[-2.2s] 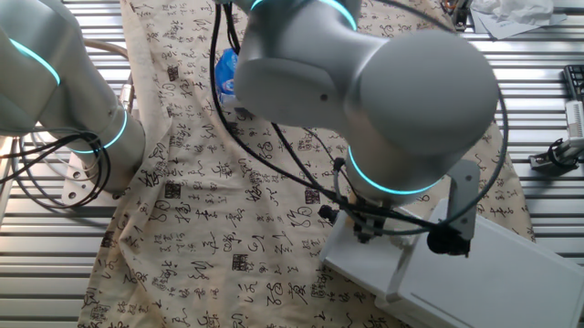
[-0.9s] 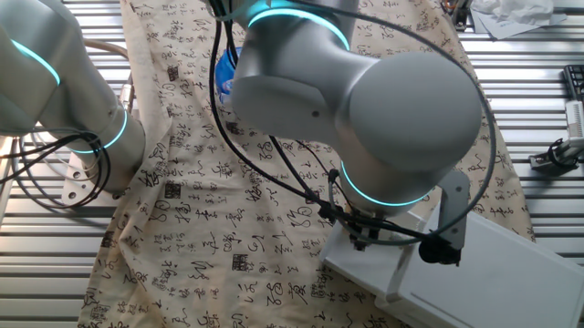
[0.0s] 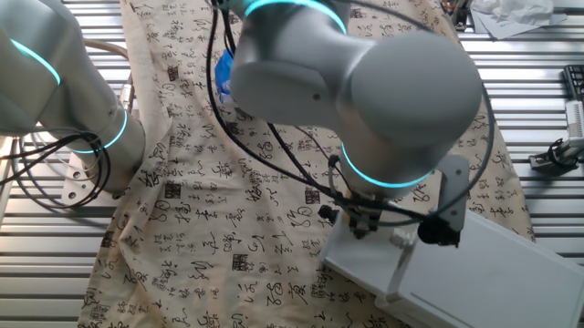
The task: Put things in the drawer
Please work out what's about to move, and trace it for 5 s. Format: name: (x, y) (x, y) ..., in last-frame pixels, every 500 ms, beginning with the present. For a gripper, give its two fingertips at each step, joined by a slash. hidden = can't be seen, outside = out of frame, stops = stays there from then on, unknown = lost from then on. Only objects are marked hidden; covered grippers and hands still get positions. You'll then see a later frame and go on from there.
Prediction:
wooden block: (359, 219) (355, 193) (346, 160) (341, 148) (339, 146) (337, 148) (329, 159) (322, 171) (319, 189) (315, 216) (337, 220)
gripper: (364, 191)/(359, 221) (360, 172)/(355, 202) (348, 135)/(345, 165) (341, 129)/(348, 157) (333, 131)/(355, 152) (326, 136)/(356, 145) (318, 149)/(349, 145) (305, 173)/(331, 158) (303, 194)/(324, 172) (303, 227)/(323, 202) (322, 227)/(341, 201)

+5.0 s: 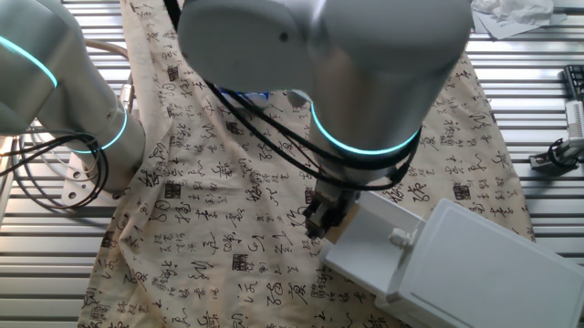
wooden block: (337, 220) (343, 223) (350, 223) (356, 223) (360, 225) (363, 227) (364, 228) stops
gripper: (322, 227)/(341, 201) (329, 230)/(347, 205) (336, 229)/(354, 204) (343, 229)/(360, 204) (346, 233)/(362, 207) (351, 234)/(367, 209) (352, 236)/(368, 210) (352, 238)/(368, 212) stops

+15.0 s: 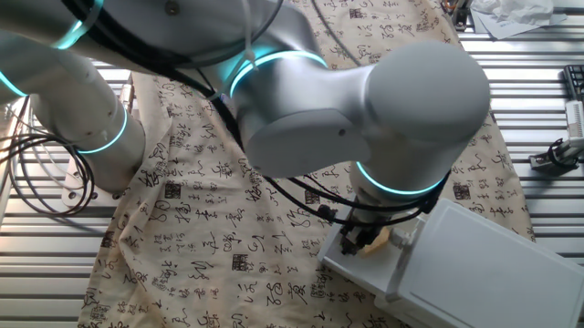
gripper: (351, 245)/(377, 212) (354, 239)/(376, 217) (347, 236)/(373, 218) (328, 220)/(360, 211) (310, 204)/(332, 208) (302, 200)/(313, 209) (301, 193)/(303, 197) (303, 188)/(303, 188) (302, 189)/(302, 189) (305, 193)/(305, 193) (312, 201)/(312, 201)

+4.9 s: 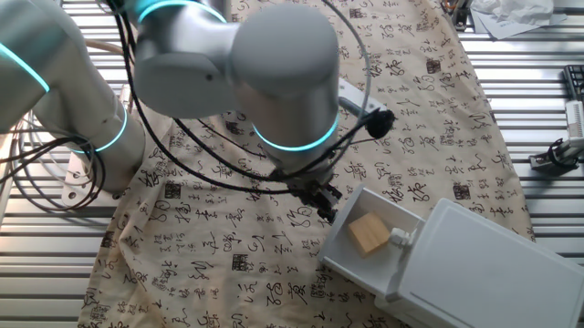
gripper: (311, 200)/(311, 200) (314, 202)/(314, 202) (317, 206)/(317, 206) (321, 210)/(321, 210) (325, 212)/(325, 212) stops

